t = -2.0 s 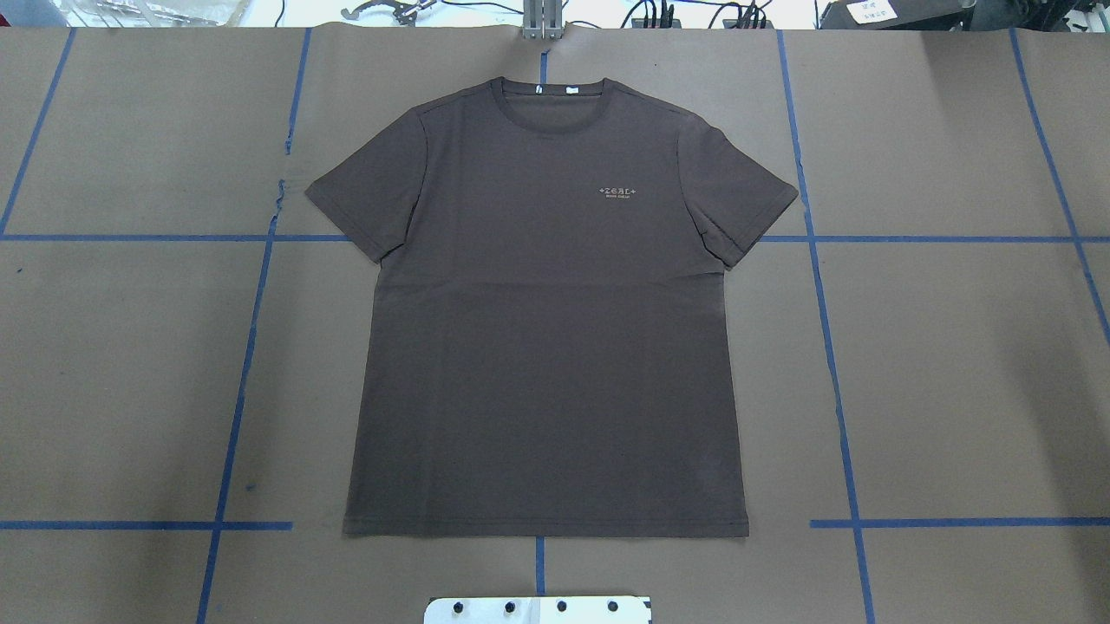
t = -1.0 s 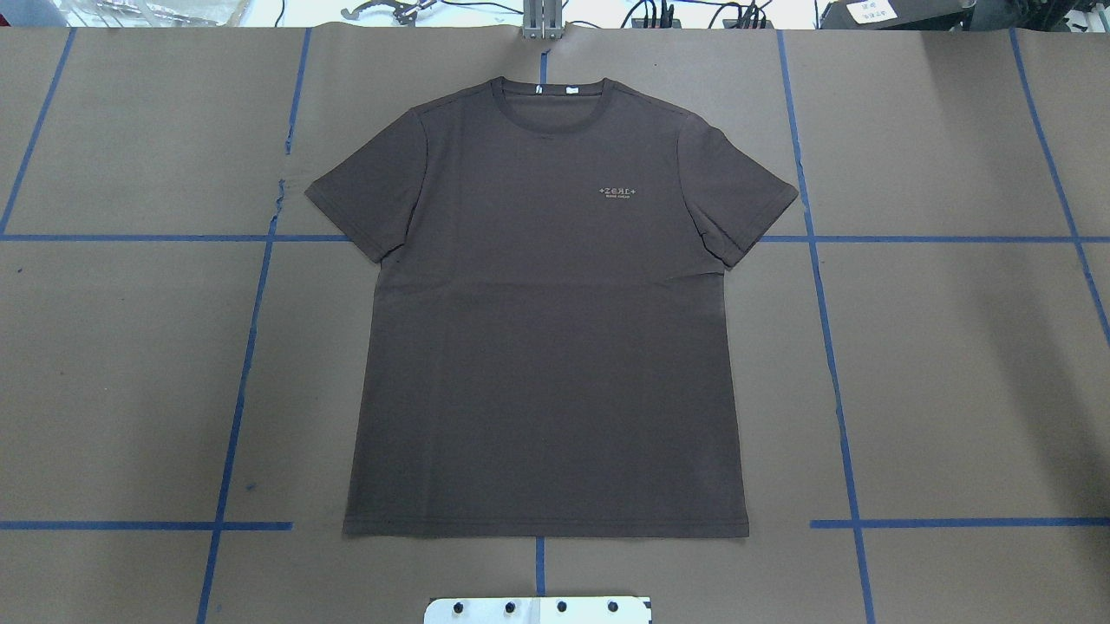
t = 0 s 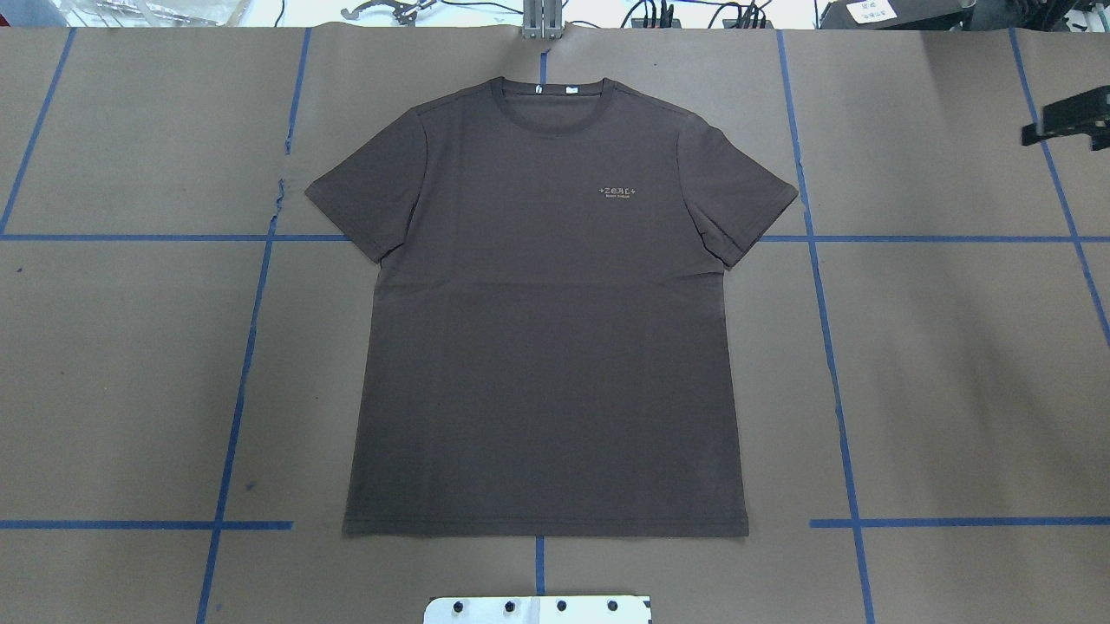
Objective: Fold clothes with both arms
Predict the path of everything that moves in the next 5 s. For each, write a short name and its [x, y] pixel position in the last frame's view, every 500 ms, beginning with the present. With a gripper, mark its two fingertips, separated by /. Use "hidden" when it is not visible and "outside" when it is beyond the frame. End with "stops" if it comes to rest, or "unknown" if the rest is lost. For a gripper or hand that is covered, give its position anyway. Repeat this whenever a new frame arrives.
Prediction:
robot's right gripper: [993, 134]/[1056, 140] [800, 141]/[850, 149] [767, 161]/[808, 166] [766, 179]/[804, 183] [766, 186]/[802, 189] [770, 187]/[800, 190] [781, 187]/[784, 187] [750, 162]/[751, 163] [659, 157]/[660, 158] [623, 158]/[646, 164] [640, 120]/[702, 131]

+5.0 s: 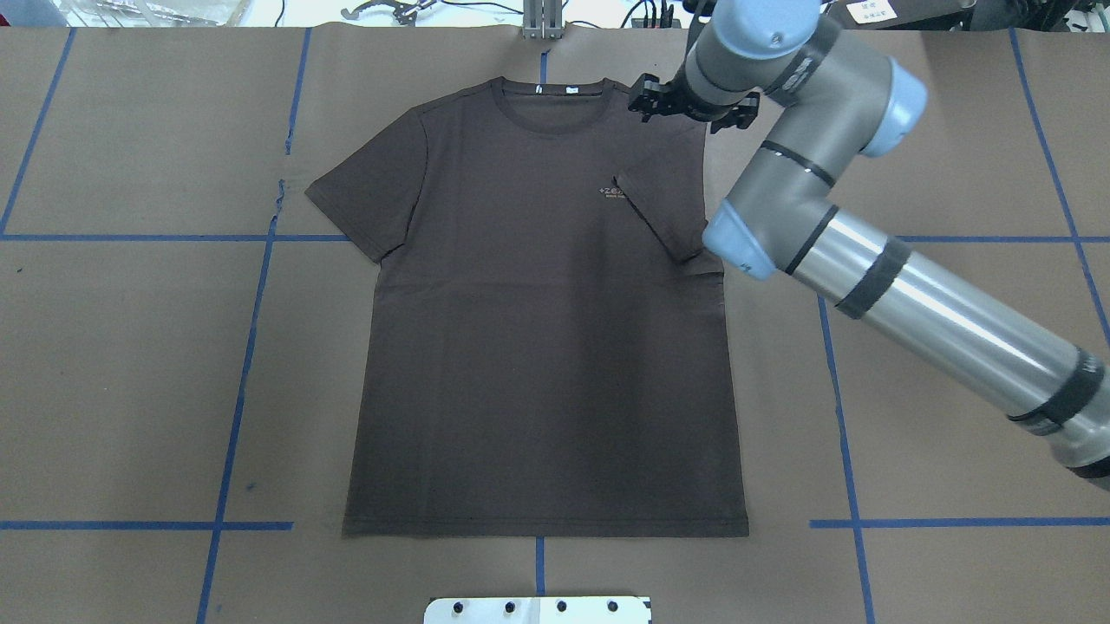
robot's left gripper: outside [97, 76]/[154, 103] [239, 123]/[284, 122] [287, 162]/[323, 158] [300, 181]/[333, 178] [307, 188]/[337, 186] [330, 181]/[331, 181] [372, 163]/[374, 163] [434, 173]/[436, 172] [434, 172]/[464, 169] [398, 185]/[460, 184]
robot's right gripper: [649, 118]/[711, 128] [831, 102]/[896, 101] [981, 123]/[1043, 115] [1005, 132]/[1067, 124] [1007, 134]/[1069, 126] [1008, 135]/[1070, 127] [1009, 137]/[1071, 129] [1010, 138]/[1072, 130] [1009, 136]/[1072, 128] [982, 135]/[1045, 130] [857, 192]/[923, 198]

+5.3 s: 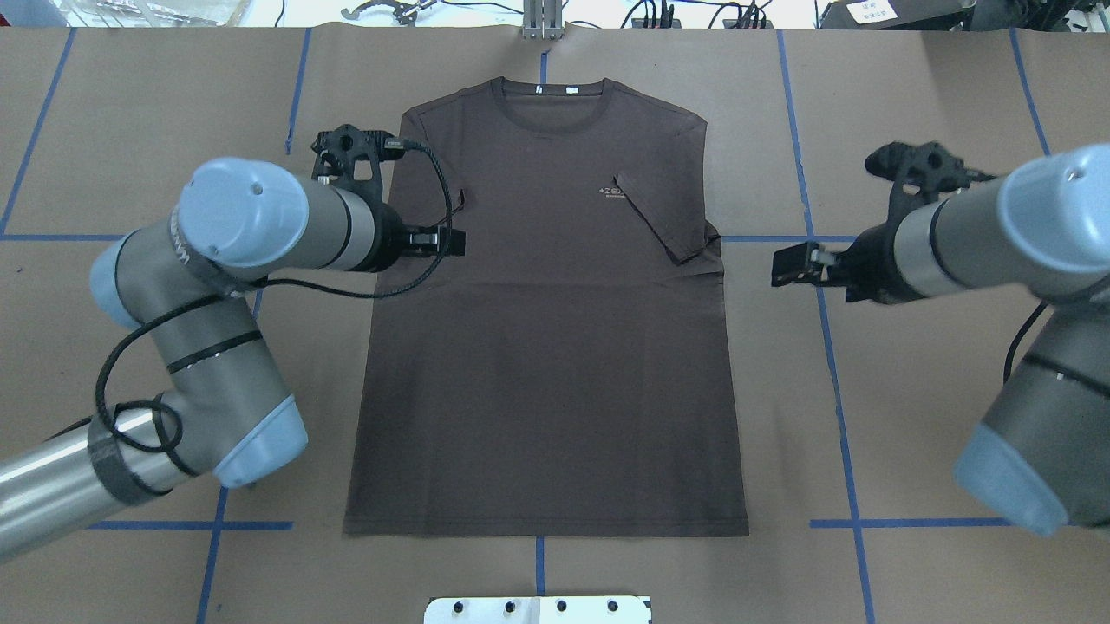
robot's left gripper: [392, 243]/[456, 245] [368, 377]/[432, 380] [349, 490]/[403, 487] [347, 517]/[389, 514] [343, 525]/[382, 523] [358, 525]/[369, 524] [363, 523]/[363, 523] [364, 514]/[365, 514] [365, 509]/[366, 509] stops
robot's right gripper: [777, 278]/[845, 291] [716, 410]/[785, 426] [718, 433]/[788, 448] [719, 434]/[788, 449] [719, 434]/[788, 449] [719, 434]/[789, 449] [724, 446]/[791, 464] [725, 480]/[782, 497] [723, 508]/[776, 522] [723, 530]/[766, 541] [738, 539]/[744, 540]

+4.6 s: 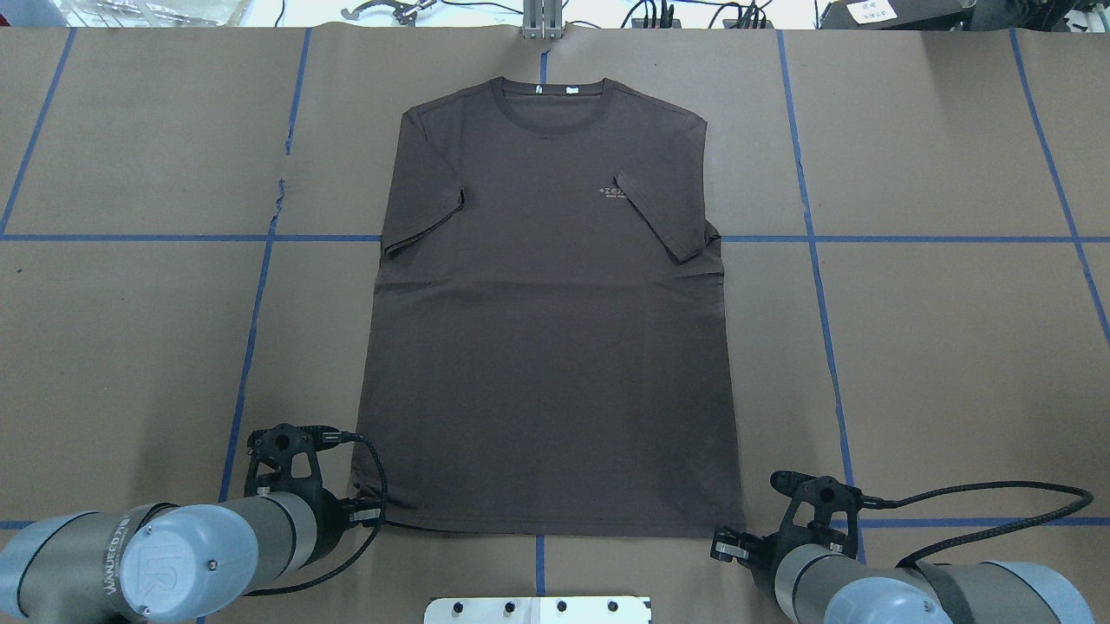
dark brown T-shirt: [548, 314] [548, 314] [548, 320] [546, 378] [546, 359] [545, 300] [545, 285] [543, 276] [538, 269] stops
robot's left gripper: [363, 505]/[364, 505] [362, 504]/[363, 504] [359, 507]/[360, 507] [298, 560]/[299, 560] [316, 434]/[318, 435] [319, 253]/[319, 253] [363, 180]/[364, 180] [385, 159]/[385, 159] [377, 161]/[379, 161] [333, 179]/[371, 188] [307, 282]/[364, 290]
robot's right gripper: [724, 533]/[762, 543] [740, 539]/[741, 539] [745, 532]/[746, 533] [798, 556]/[799, 556] [797, 439]/[798, 439] [788, 268]/[789, 268] [736, 190]/[737, 190] [705, 167]/[705, 167] [712, 174]/[713, 174] [698, 165]/[734, 171] [692, 161]/[752, 171]

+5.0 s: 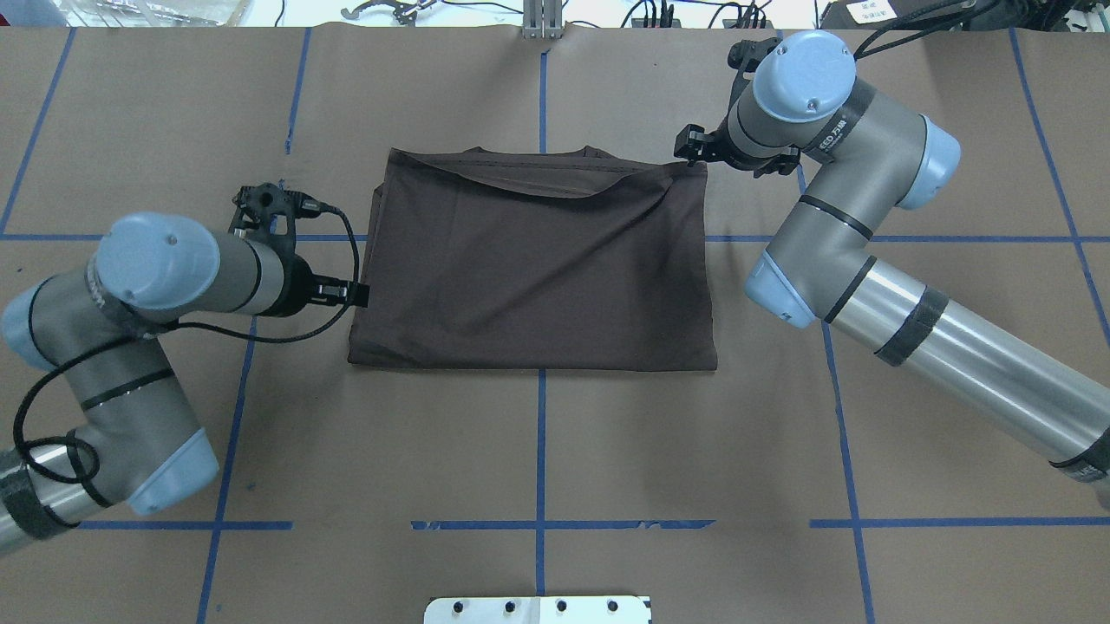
dark brown T-shirt: [538, 265] [538, 265] [538, 265] [524, 260] [479, 240] [451, 216] [434, 205] stops
robot's left gripper: [309, 289]/[364, 297] [341, 355]/[370, 355] [360, 359]/[367, 359] [342, 332]/[343, 332] [272, 202]/[273, 202] [287, 102]/[289, 102] [266, 93]/[302, 103] [250, 98]/[307, 114] stops
robot's right gripper: [692, 161]/[753, 171] [693, 161]/[753, 171] [693, 161]/[753, 171] [693, 161]/[754, 171] [691, 161]/[751, 171] [678, 155]/[740, 166] [626, 150]/[685, 167] [565, 159]/[607, 174] [546, 188]/[583, 200] [544, 205]/[573, 214] [549, 210]/[568, 216]

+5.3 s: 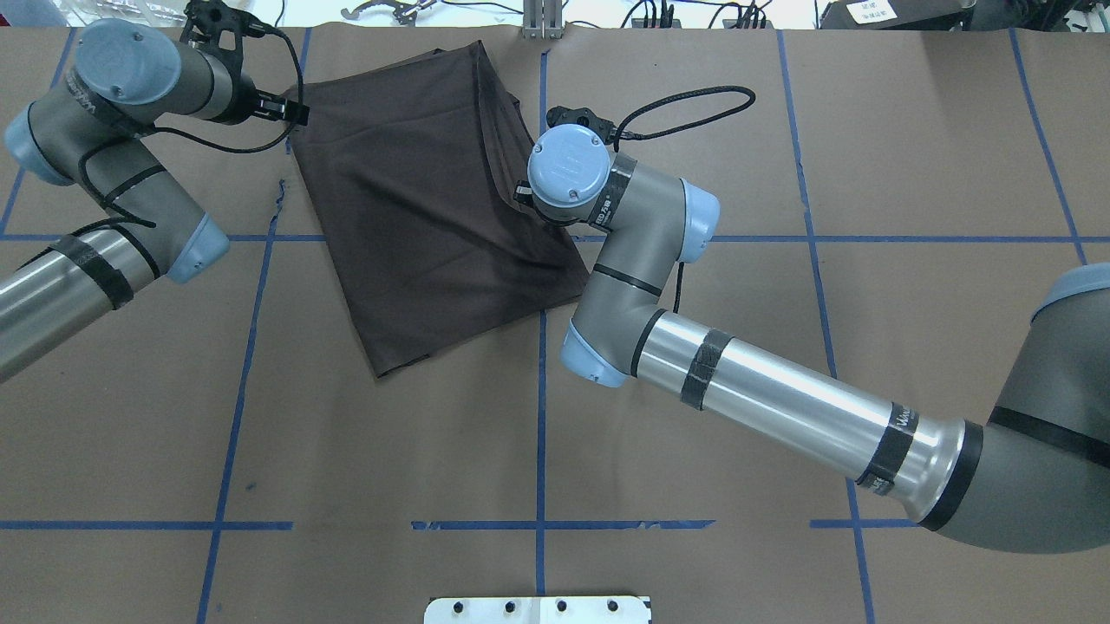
dark brown T-shirt: [434, 205] [451, 225] [486, 257] [522, 287] [529, 293] stops
robot's left gripper: [245, 102]/[302, 117] [243, 105]/[300, 120] [246, 105]/[303, 121] [250, 105]/[307, 121] [254, 105]/[311, 121] [298, 182]/[353, 185] [349, 332]/[400, 315] [393, 411]/[423, 396] [395, 433]/[425, 419] [400, 444]/[428, 431] [414, 444]/[420, 442]
robot's right gripper: [557, 212]/[558, 212] [559, 222]/[560, 223] [603, 305]/[604, 305] [642, 351]/[649, 352] [616, 351]/[671, 358] [619, 346]/[680, 362] [623, 344]/[683, 362] stops

